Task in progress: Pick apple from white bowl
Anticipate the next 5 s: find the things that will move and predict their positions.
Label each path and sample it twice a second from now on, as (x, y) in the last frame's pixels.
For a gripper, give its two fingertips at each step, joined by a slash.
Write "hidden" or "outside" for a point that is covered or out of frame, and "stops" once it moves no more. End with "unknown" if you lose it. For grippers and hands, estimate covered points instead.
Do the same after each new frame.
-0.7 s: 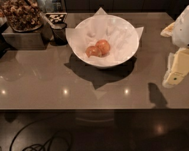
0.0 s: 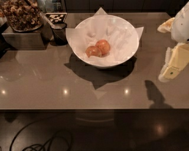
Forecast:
robot gripper: (158, 29)/(161, 80) (145, 26)/(149, 72) (131, 23)/(138, 64) (121, 22)/(128, 58) (118, 25)/(124, 56) (114, 27)/(120, 55) (107, 26)/(114, 54) (100, 26)/(109, 52) (97, 28)/(106, 52) (97, 30)/(105, 52) (98, 31)/(106, 54)

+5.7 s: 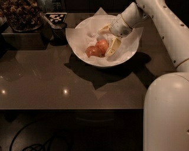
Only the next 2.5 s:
robot gripper: (99, 33)/(107, 55) (99, 35)/(106, 55) (100, 37)/(104, 54) (100, 38)/(104, 53) (102, 38)/(105, 53) (102, 38)/(105, 52)

